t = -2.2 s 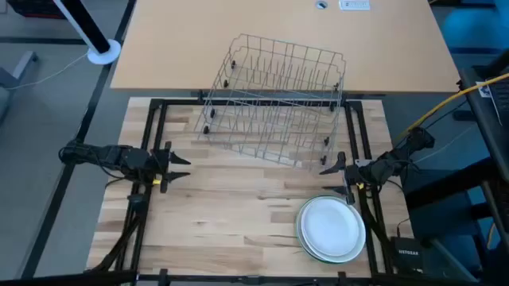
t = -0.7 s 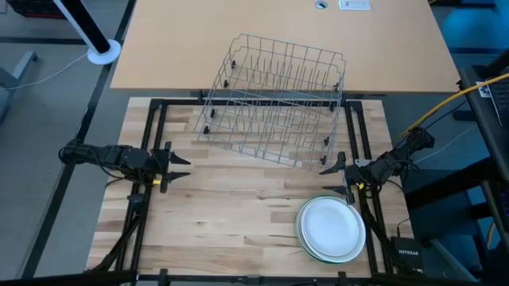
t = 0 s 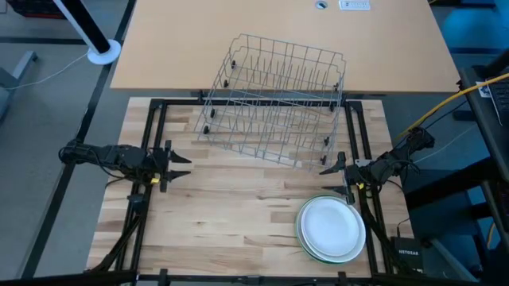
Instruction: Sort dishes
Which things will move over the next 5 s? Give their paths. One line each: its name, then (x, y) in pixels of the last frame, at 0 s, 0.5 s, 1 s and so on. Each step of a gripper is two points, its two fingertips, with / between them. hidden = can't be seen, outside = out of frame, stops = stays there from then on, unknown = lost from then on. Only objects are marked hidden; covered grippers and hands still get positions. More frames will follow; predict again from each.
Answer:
robot's left gripper: (192, 163)/(192, 172) (191, 155)/(190, 165) (195, 152)/(193, 162) (232, 168)/(230, 180) (276, 185)/(274, 196) (301, 203)/(297, 212) (305, 215)/(299, 222) stops
robot's right gripper: (322, 188)/(320, 174) (322, 188)/(320, 174) (322, 188)/(320, 174) (322, 188)/(320, 174) (327, 182)/(323, 169) (328, 175)/(324, 164) (330, 181)/(324, 171) (333, 184)/(325, 175) (339, 186)/(334, 179) (337, 213)/(337, 209) (341, 210)/(343, 205)

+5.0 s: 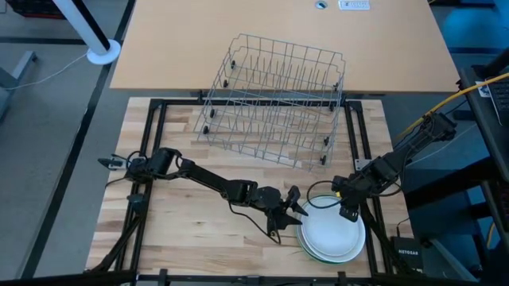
robot's left gripper: (308, 216)/(303, 223) (307, 220)/(301, 226) (307, 220)/(301, 226) (307, 224)/(300, 229) (307, 222)/(300, 226) (303, 225)/(300, 226) (302, 227)/(302, 227) (307, 222)/(306, 223) (312, 221)/(309, 224) (310, 227)/(307, 229) (309, 227)/(306, 229)

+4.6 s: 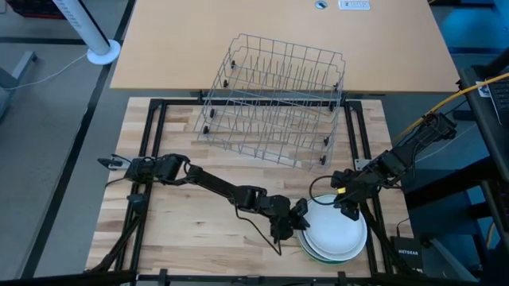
robot's right gripper: (335, 207)/(335, 202) (335, 207)/(335, 202) (335, 207)/(335, 202) (334, 207)/(335, 202) (334, 207)/(335, 202) (334, 207)/(335, 202) (334, 207)/(335, 202) (337, 201)/(338, 196) (336, 197)/(338, 192) (336, 198)/(338, 192) (336, 201)/(338, 196)

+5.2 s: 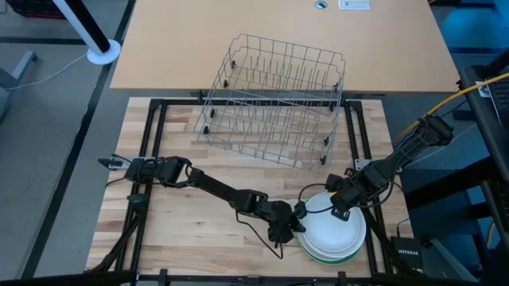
robot's right gripper: (336, 202)/(338, 197) (332, 207)/(334, 202) (329, 209)/(331, 204) (342, 197)/(344, 192) (346, 201)/(349, 196) (345, 204)/(347, 199) (343, 206)/(345, 201) (342, 205)/(343, 204) (341, 206)/(341, 206) stops

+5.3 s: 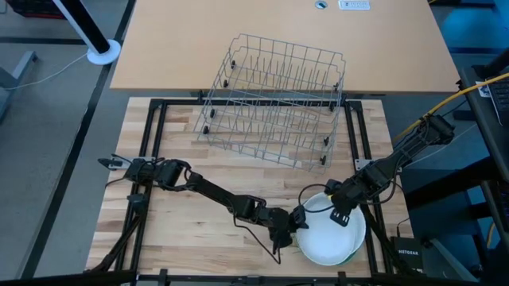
white plate: (328, 229) (328, 230) (329, 230) (330, 229) (328, 203) (318, 161) (287, 119) (272, 102) (267, 103) (262, 105) (260, 107)
robot's left gripper: (308, 228)/(304, 231) (309, 231)/(306, 232) (308, 235)/(308, 235) (309, 235)/(309, 235) (314, 225)/(313, 225) (310, 172)/(310, 173) (277, 120)/(278, 121) (270, 109)/(270, 110) (265, 113)/(266, 113) (263, 113)/(264, 113) (261, 115)/(263, 117)
robot's right gripper: (336, 213)/(336, 213) (335, 214)/(335, 213) (335, 215)/(335, 214) (336, 220)/(337, 214) (339, 175)/(340, 168) (350, 139)/(351, 131) (360, 127)/(362, 118) stops

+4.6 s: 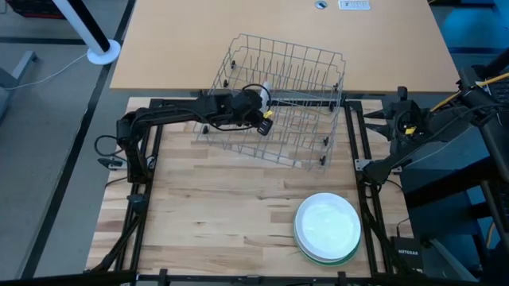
white plate: (262, 106) (260, 107) (257, 109) (257, 110) (256, 111) (255, 114) stops
robot's left gripper: (262, 114)/(263, 115) (260, 115)/(263, 117) (256, 115)/(262, 120) (255, 111)/(261, 117) (249, 120)/(254, 126) (247, 109)/(251, 116) (263, 135)/(265, 143) (286, 192)/(282, 201) (297, 222)/(292, 227) stops
robot's right gripper: (361, 126)/(362, 118) (361, 126)/(362, 118) (361, 127)/(362, 119) (361, 128)/(362, 120) (361, 128)/(362, 120) (361, 130)/(362, 121) (350, 150)/(351, 143) (348, 173)/(351, 168) (344, 193)/(347, 189) (342, 194)/(346, 190) (341, 196)/(345, 192)

